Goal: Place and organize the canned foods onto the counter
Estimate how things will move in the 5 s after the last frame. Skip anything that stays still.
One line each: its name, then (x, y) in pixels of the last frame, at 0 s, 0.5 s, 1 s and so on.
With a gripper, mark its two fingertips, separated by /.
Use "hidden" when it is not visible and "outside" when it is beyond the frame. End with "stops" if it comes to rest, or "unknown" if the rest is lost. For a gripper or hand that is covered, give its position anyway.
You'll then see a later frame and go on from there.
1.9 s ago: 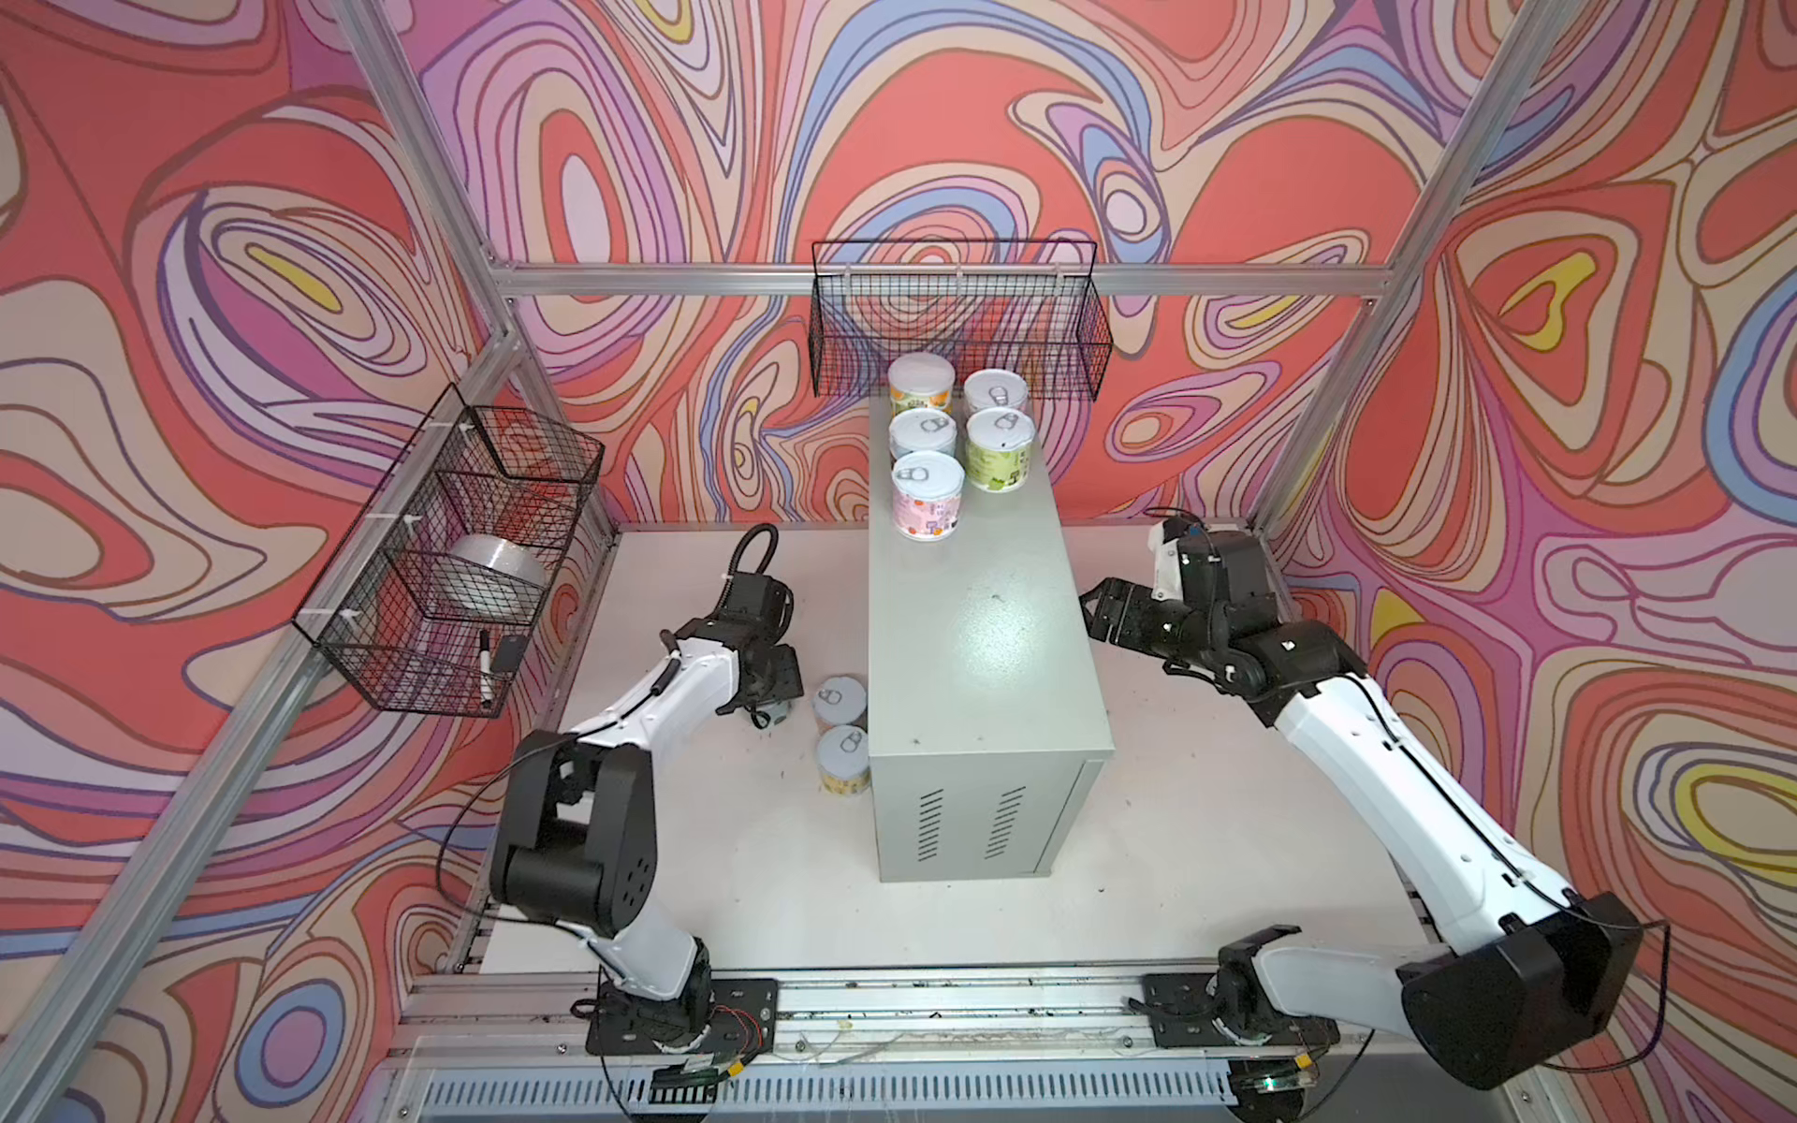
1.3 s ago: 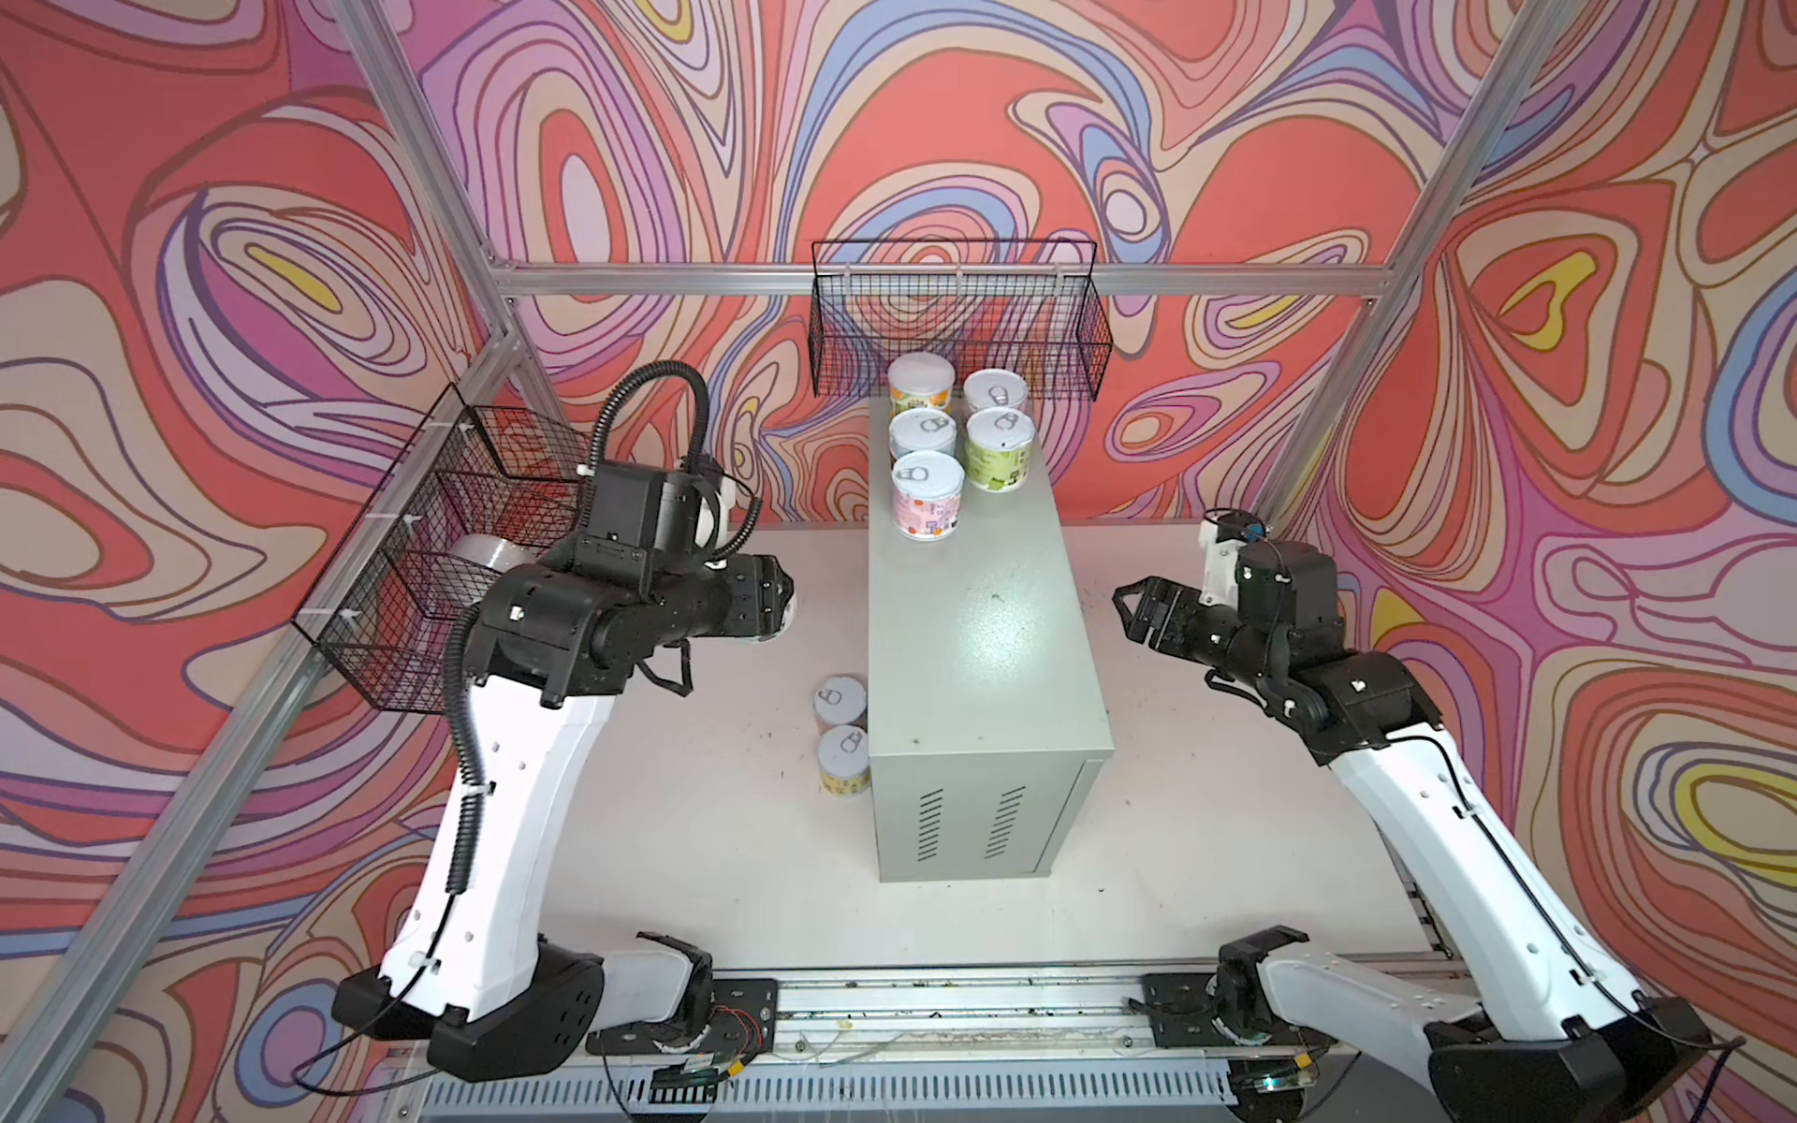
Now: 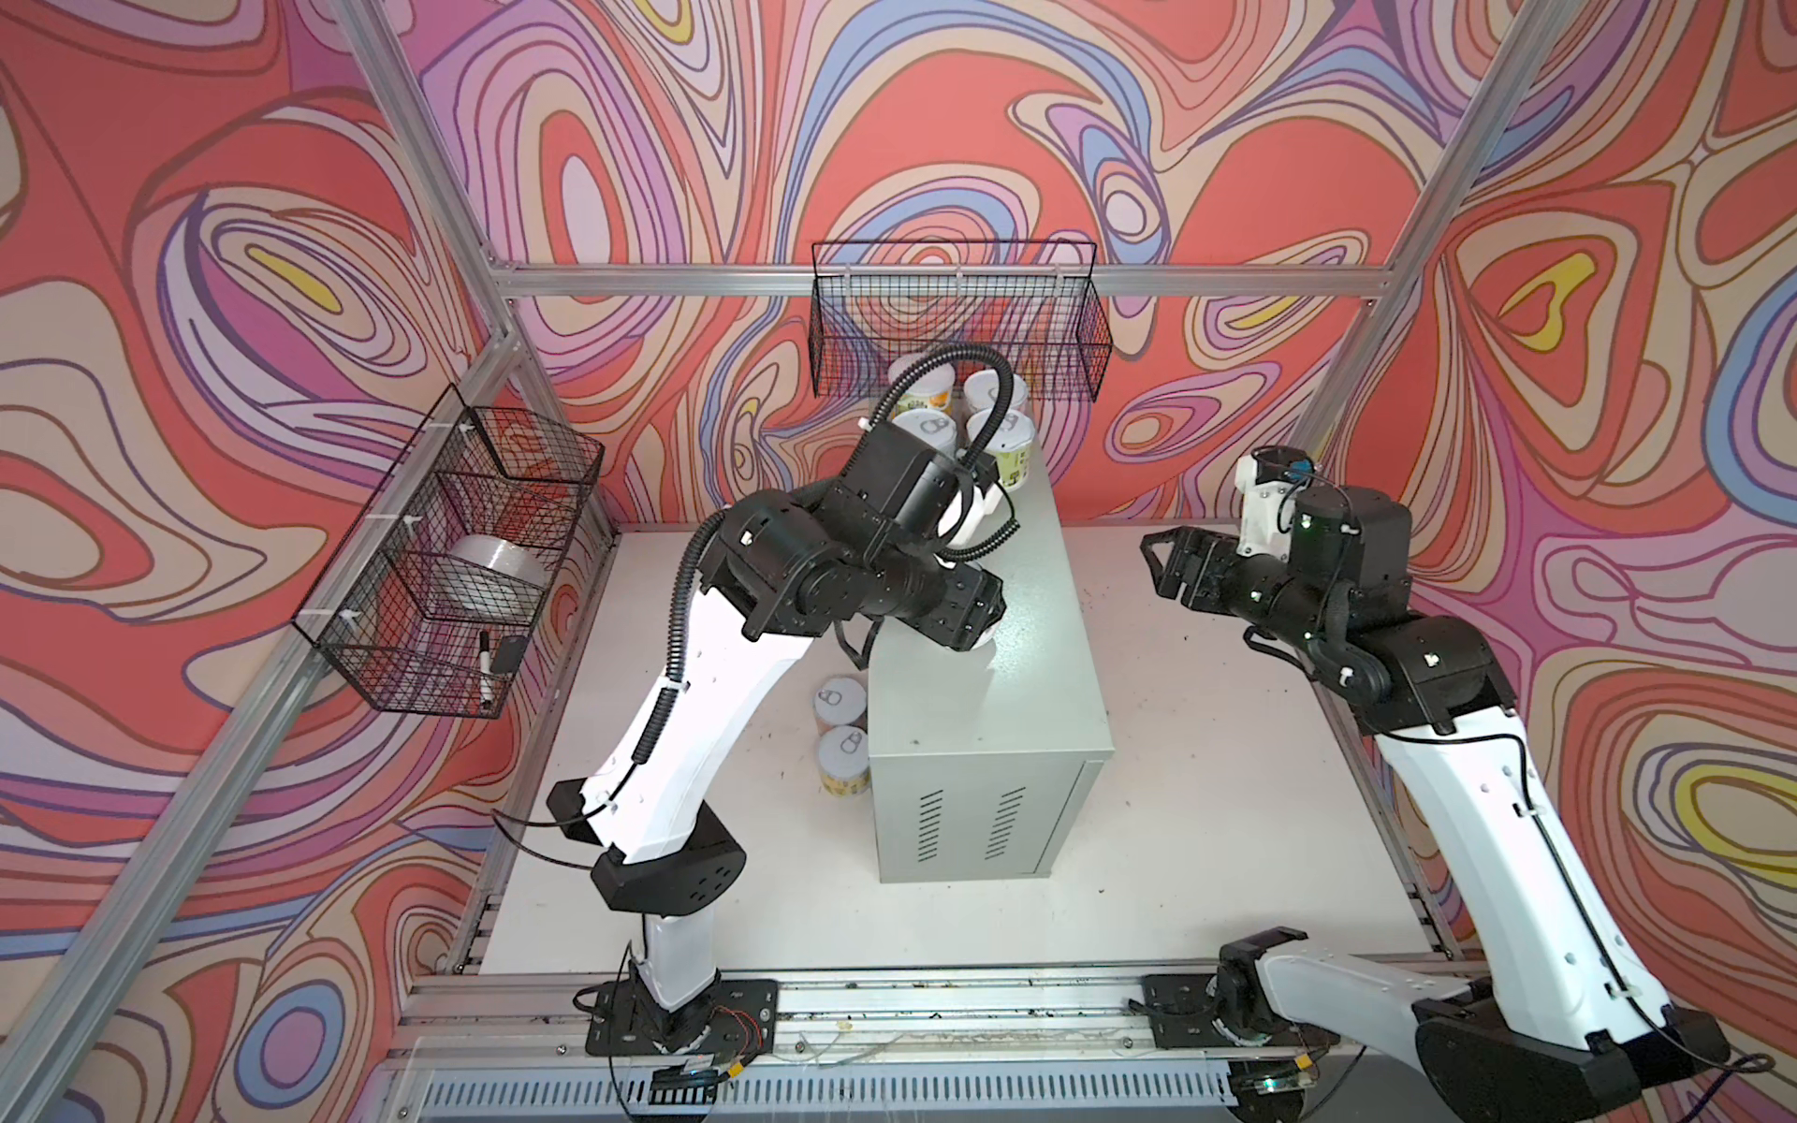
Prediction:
white can with dark teal label: (966, 609) (967, 606) (968, 603) (969, 601) (978, 582) (991, 553) (1004, 525) (1011, 506) stops
robot's left gripper: (941, 578)/(997, 609) (954, 552)/(1033, 595) (848, 485)/(937, 511) (759, 576)/(837, 573) (778, 577)/(848, 572) (782, 580)/(851, 575) (779, 586)/(846, 580) stops
robot's right gripper: (1145, 541)/(1206, 552) (1110, 540)/(1160, 549) (1053, 569)/(1095, 556) (967, 612)/(1012, 572) (944, 615)/(986, 579) (967, 579)/(1015, 553) (977, 541)/(1030, 521) (987, 519)/(1041, 505) (985, 513)/(1040, 500) (966, 526)/(1036, 509) (1040, 541)/(1118, 527)

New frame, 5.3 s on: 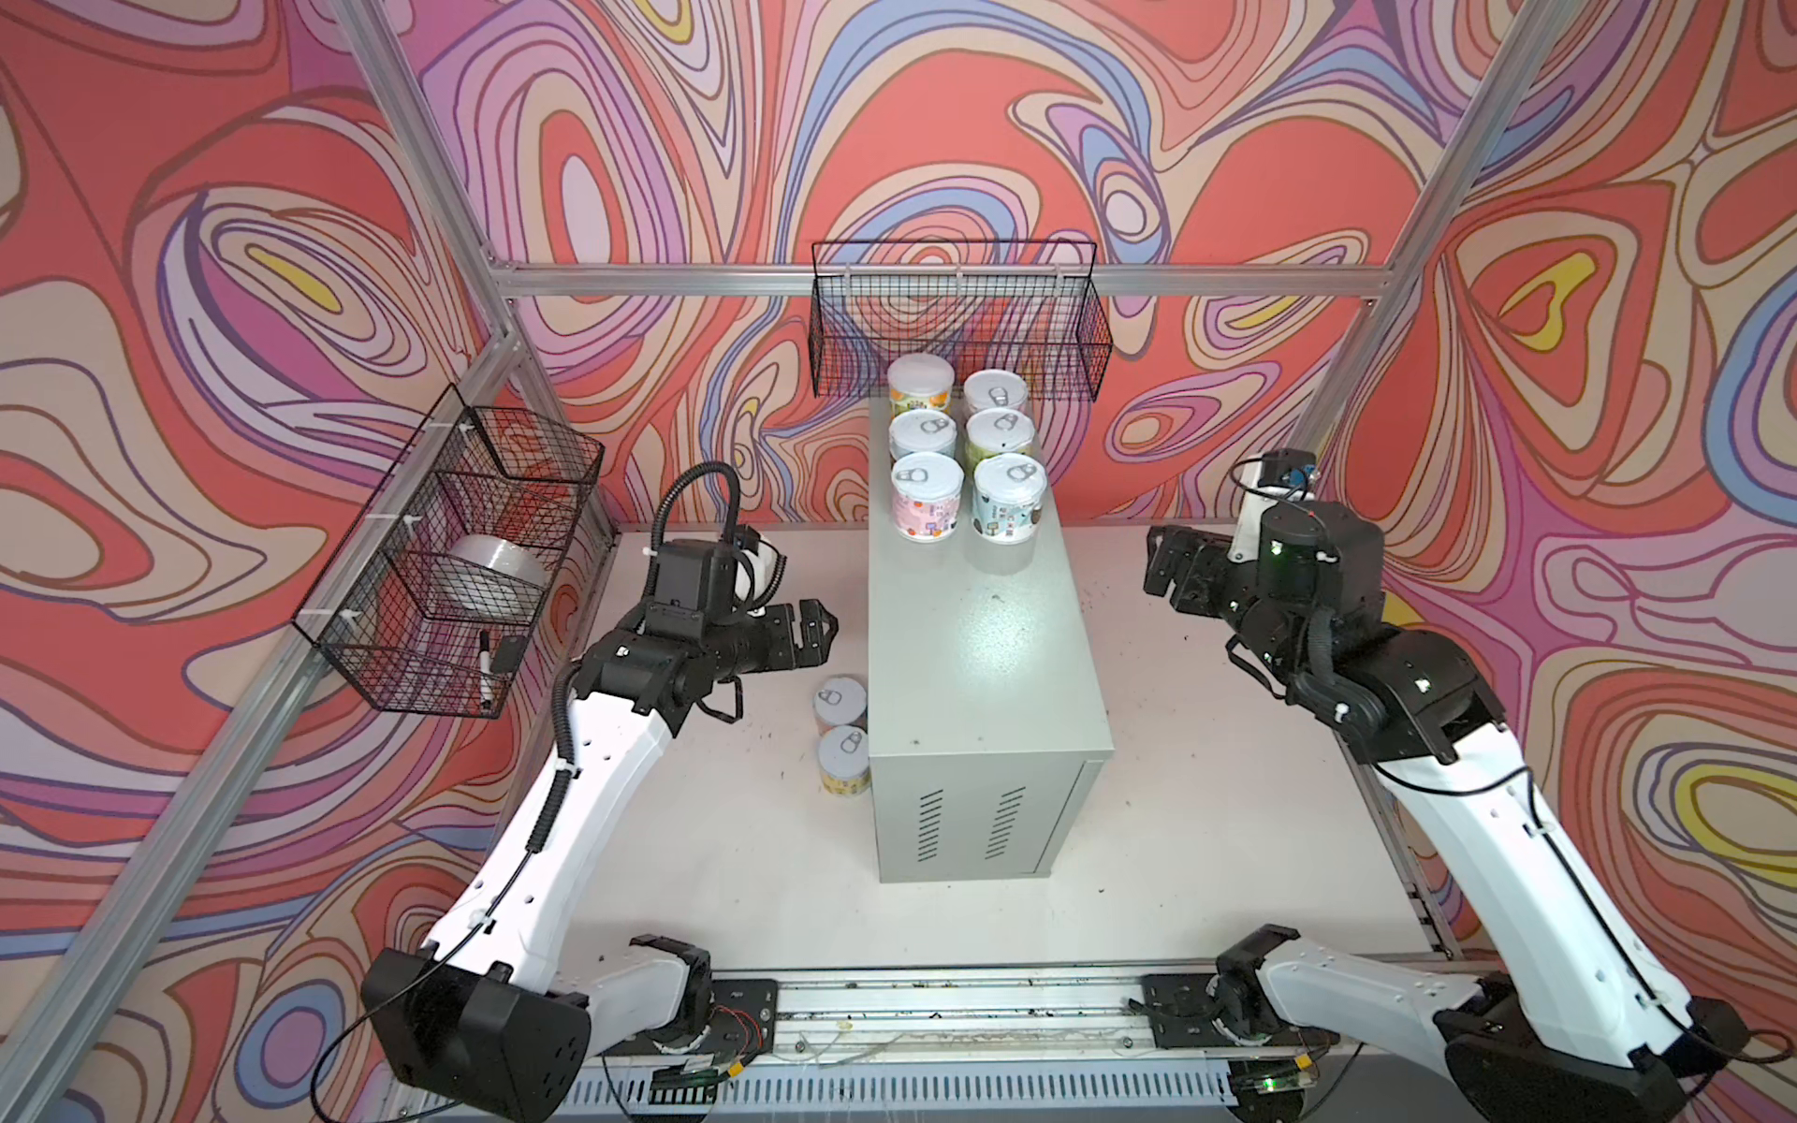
white can with light blue label: hidden hidden hidden hidden hidden hidden hidden (1073, 772) (1073, 772) (1080, 759) (1098, 688)
robot's left gripper: (766, 632)/(834, 625) (758, 747)/(822, 733) (770, 743)/(830, 728) (774, 738)/(833, 723) (777, 732)/(835, 717) (780, 718)/(836, 702) (775, 712)/(833, 697) (776, 715)/(833, 700) (782, 727)/(837, 710) (802, 736)/(858, 724) (806, 736)/(861, 723)
robot's right gripper: (1149, 533)/(1232, 547) (1079, 689)/(1147, 702) (1047, 723)/(1108, 740) (1042, 743)/(1096, 763) (1043, 747)/(1095, 766) (1081, 733)/(1136, 757) (1052, 735)/(1114, 750) (1044, 748)/(1104, 758) (1050, 754)/(1099, 764) (1058, 759)/(1108, 768) (1106, 672)/(1162, 684)

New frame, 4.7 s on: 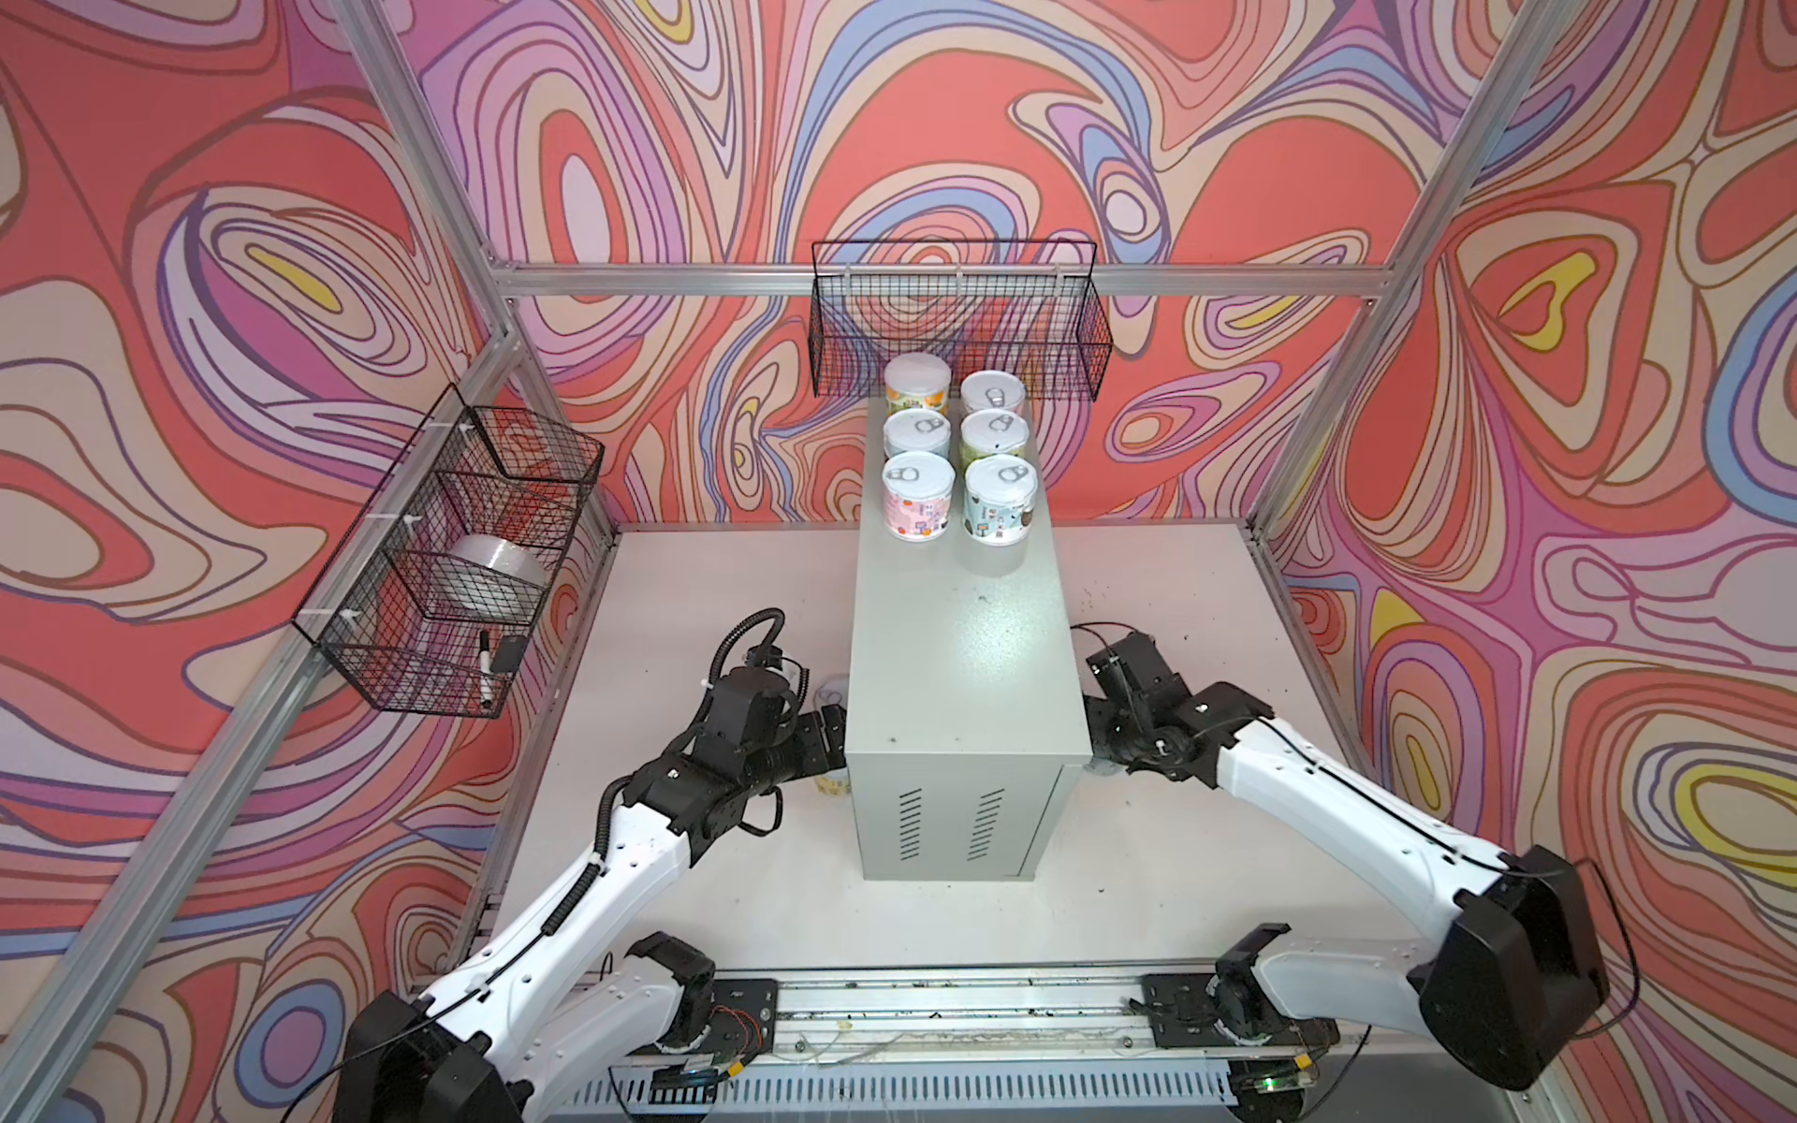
white can with light blue label: (1089, 744) (1105, 639) (1121, 533) (1054, 545) (998, 574) (963, 576) (957, 576) (957, 576) (957, 575) (945, 569) (936, 559)
robot's left gripper: (804, 738)/(859, 724) (810, 738)/(866, 725) (789, 696)/(855, 686) (772, 684)/(841, 677) (769, 683)/(838, 676) (764, 686)/(833, 678) stops
robot's right gripper: (1077, 729)/(1129, 741) (1125, 620)/(1184, 632) (1117, 504)/(1179, 512) (1023, 545)/(1084, 537) (973, 572)/(1032, 557) (935, 575)/(992, 558) (914, 569)/(980, 548) (961, 552)/(1006, 537) (974, 599)/(1006, 587) (950, 594)/(979, 583) (943, 584)/(973, 573)

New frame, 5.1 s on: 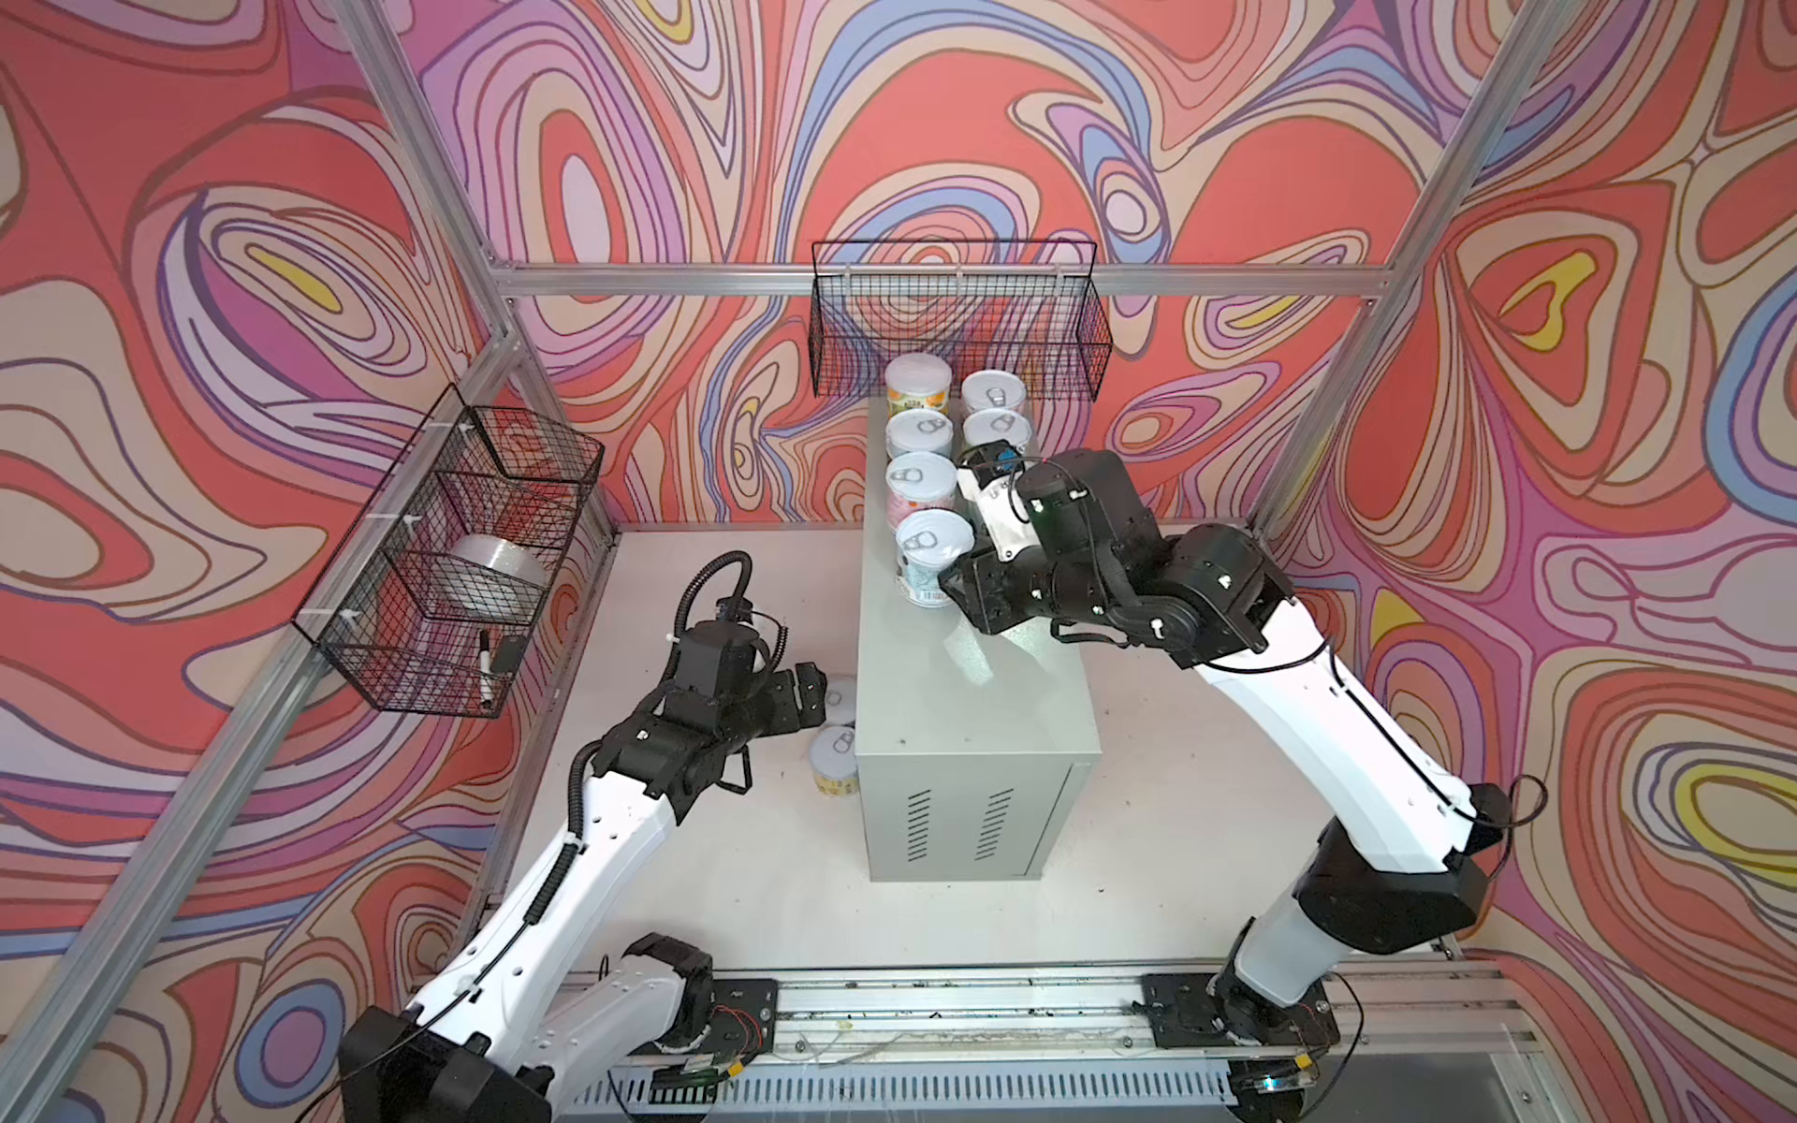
can with yellow label: (837, 761) (837, 761) (837, 761) (837, 761) (837, 761) (835, 758) (823, 757) (801, 750) (775, 670) (814, 628) (904, 637)
robot's left gripper: (754, 691)/(822, 680) (754, 691)/(822, 680) (755, 692)/(824, 681) (789, 749)/(857, 739) (801, 767)/(864, 762) (806, 766)/(864, 759) (809, 750)/(854, 744) (775, 749)/(828, 744) (725, 657)/(790, 659) (768, 599)/(834, 617) (929, 590)/(990, 627)
robot's right gripper: (942, 581)/(971, 569) (934, 574)/(963, 563) (1041, 544)/(1095, 534) (1108, 590)/(1162, 596) (1089, 580)/(1140, 587) (1084, 577)/(1134, 585) (1082, 586)/(1131, 594) (1096, 590)/(1145, 600) (1129, 580)/(1179, 593) (1132, 569)/(1181, 583) (1143, 578)/(1192, 592)

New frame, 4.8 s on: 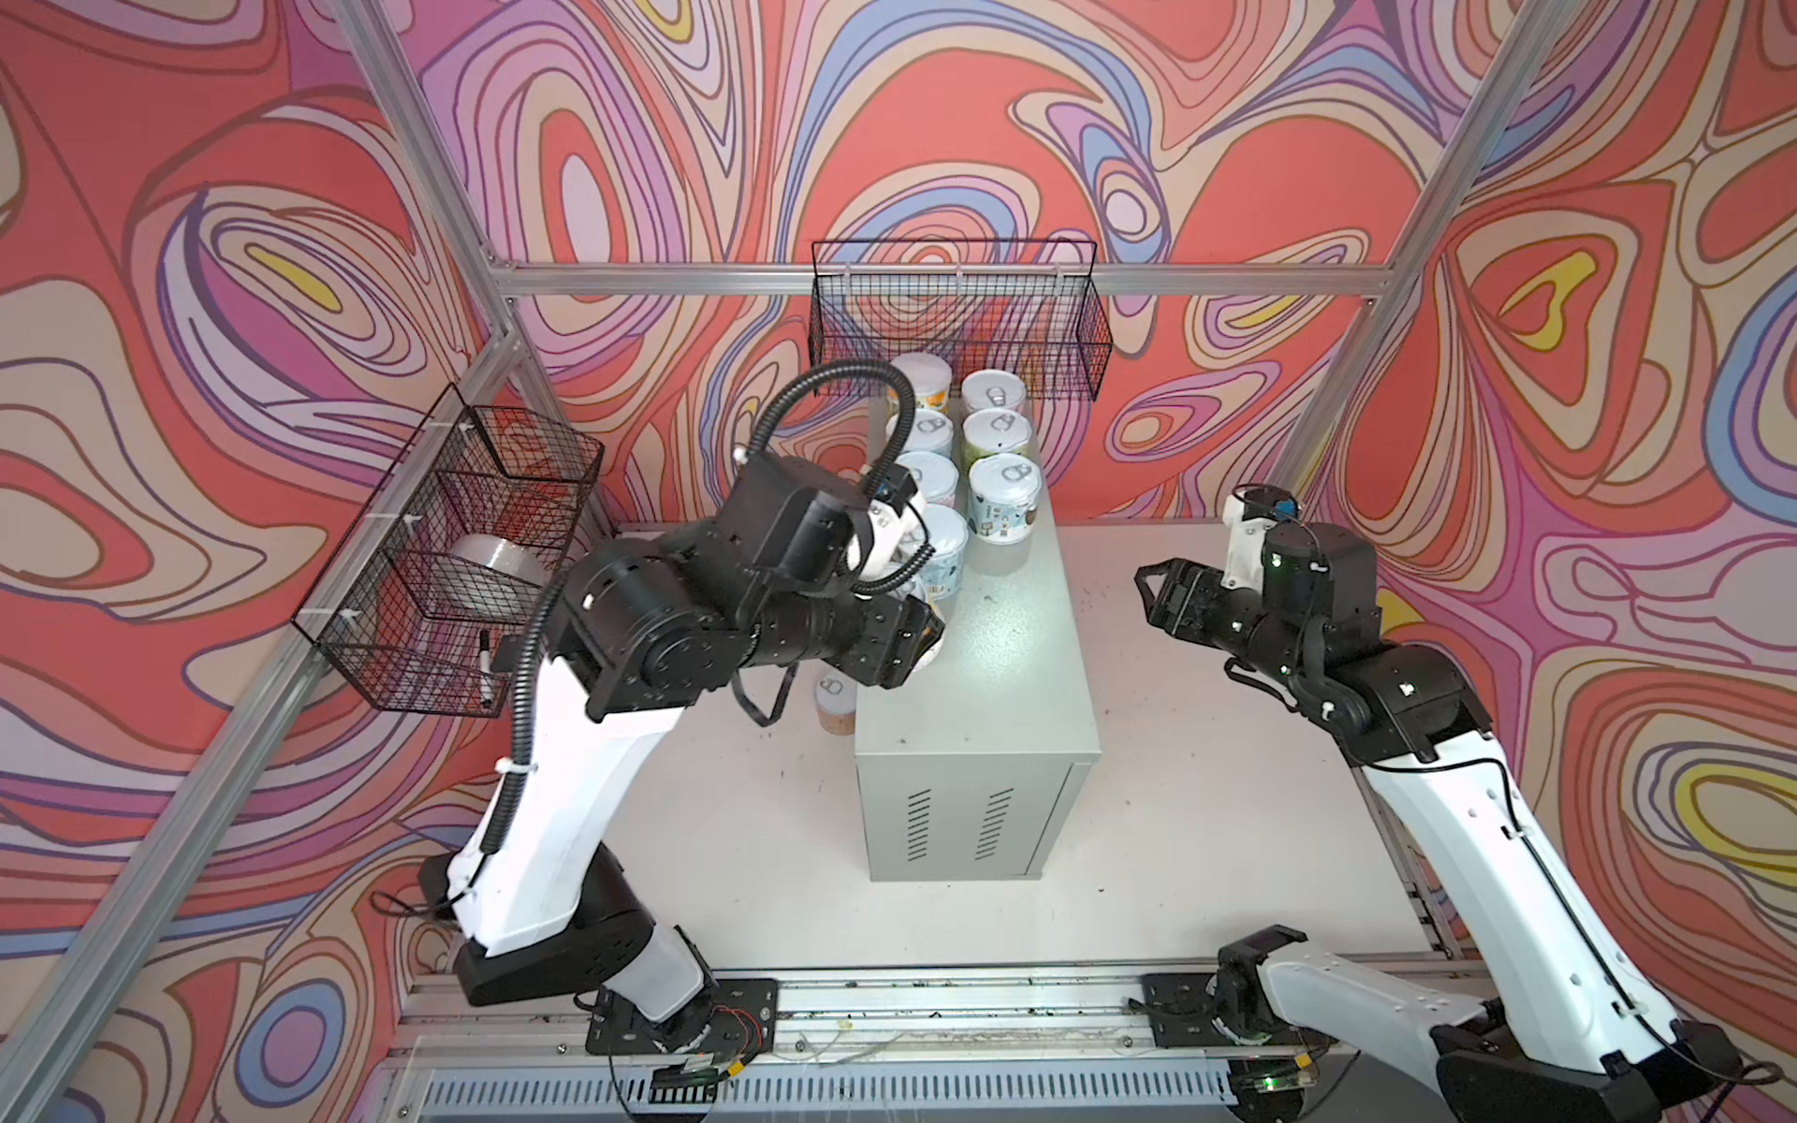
can with yellow label: (904, 637) hidden hidden hidden (1002, 609) (1002, 609) (1008, 600) (1011, 585) (1011, 566) stops
robot's left gripper: (874, 598)/(936, 631) (970, 587)/(1029, 624) (979, 586)/(1038, 624) (989, 548)/(1074, 599) (929, 476)/(1026, 526) (766, 548)/(853, 554) (783, 565)/(857, 563) stops
robot's right gripper: (1139, 574)/(1188, 588) (1139, 585)/(1187, 599) (1115, 585)/(1157, 595) (1097, 589)/(1133, 595) (1106, 591)/(1145, 578) (1020, 617)/(1062, 582) (976, 623)/(1029, 588) (993, 604)/(1050, 576) (997, 583)/(1050, 560) (998, 572)/(1052, 551) (1007, 573)/(1069, 550)

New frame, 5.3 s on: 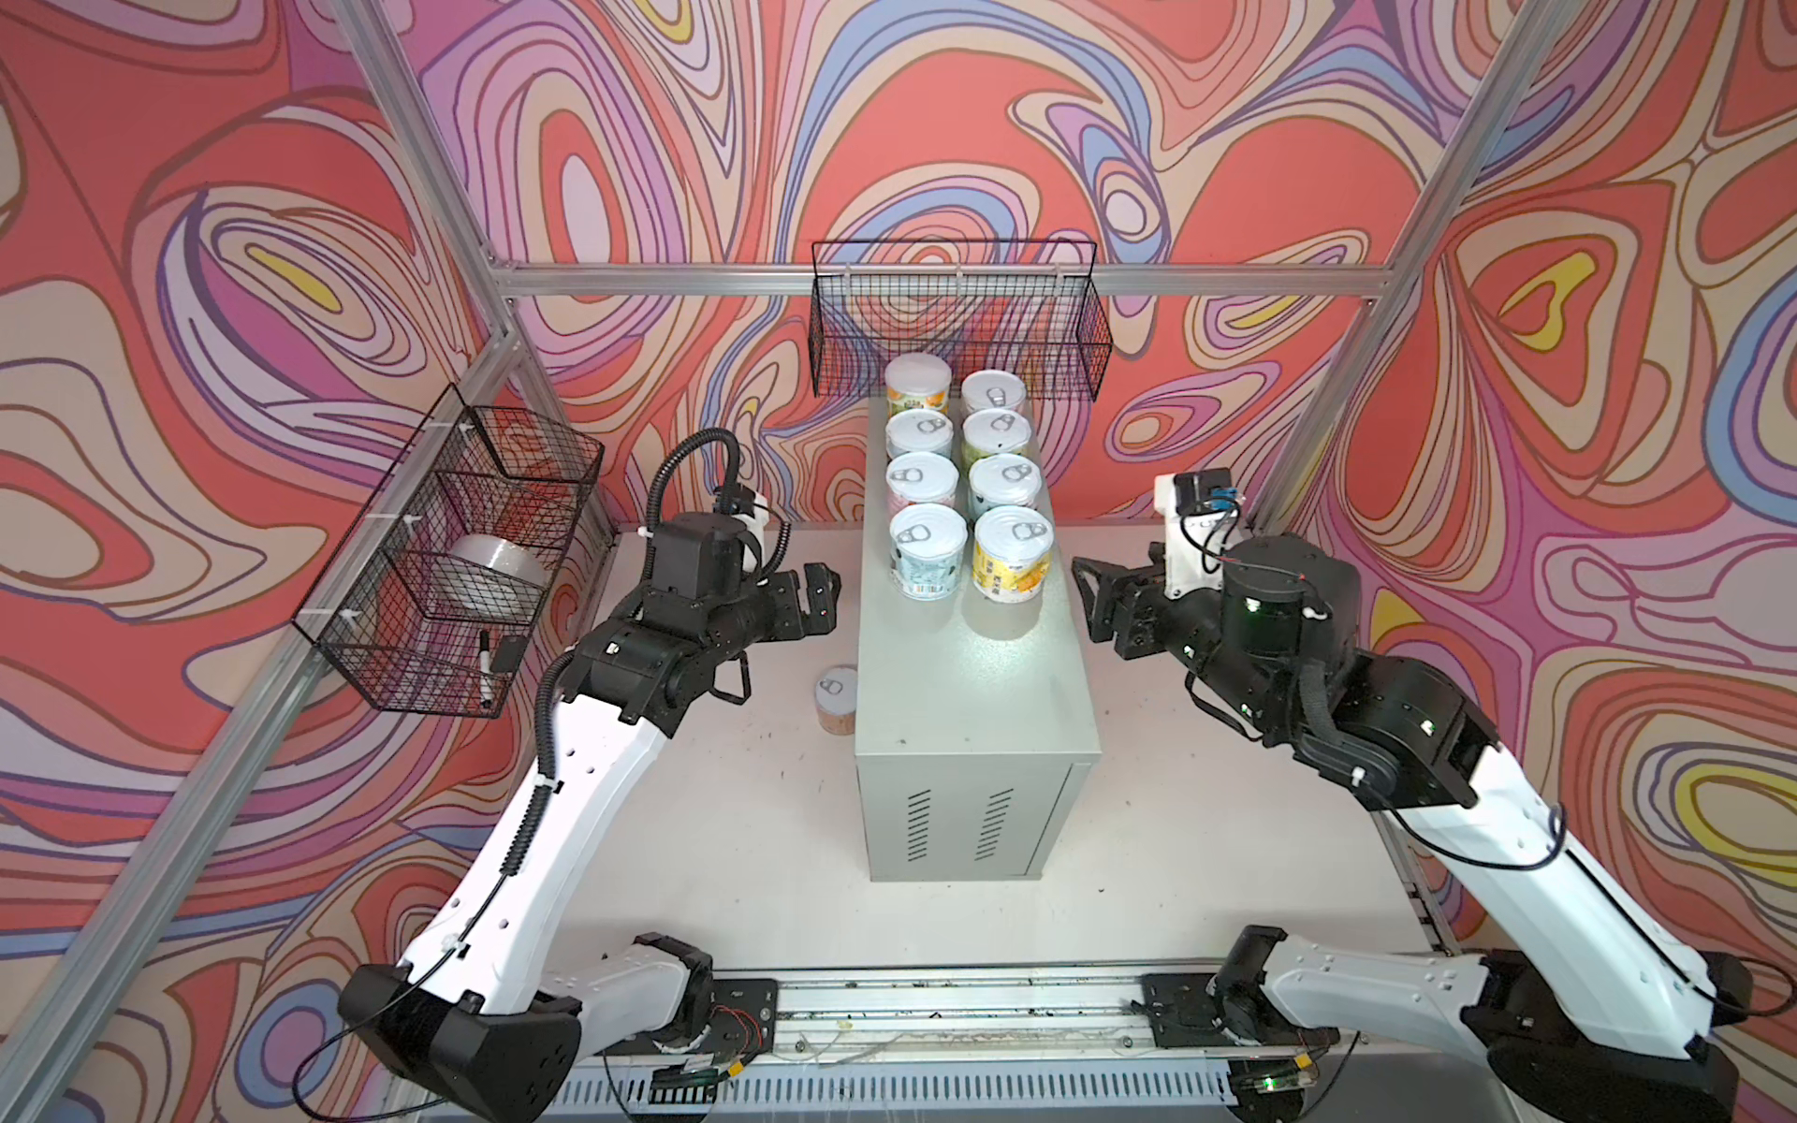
robot's left gripper: (759, 587)/(836, 581) (713, 603)/(791, 585) (722, 636)/(798, 621) (732, 682)/(802, 667) (745, 683)/(812, 665) (751, 688)/(815, 669) (752, 687)/(815, 668) (752, 695)/(815, 675) (755, 695)/(817, 674) (760, 701)/(820, 681) (766, 705)/(825, 684)
robot's right gripper: (1074, 563)/(1144, 551) (1201, 583)/(1289, 608) (1167, 635)/(1237, 666) (1117, 651)/(1176, 682) (1074, 668)/(1129, 695) (1038, 682)/(1093, 703) (1027, 681)/(1076, 701) (1029, 690)/(1077, 709) (1046, 692)/(1099, 708) (1055, 700)/(1105, 712) (1057, 712)/(1104, 722)

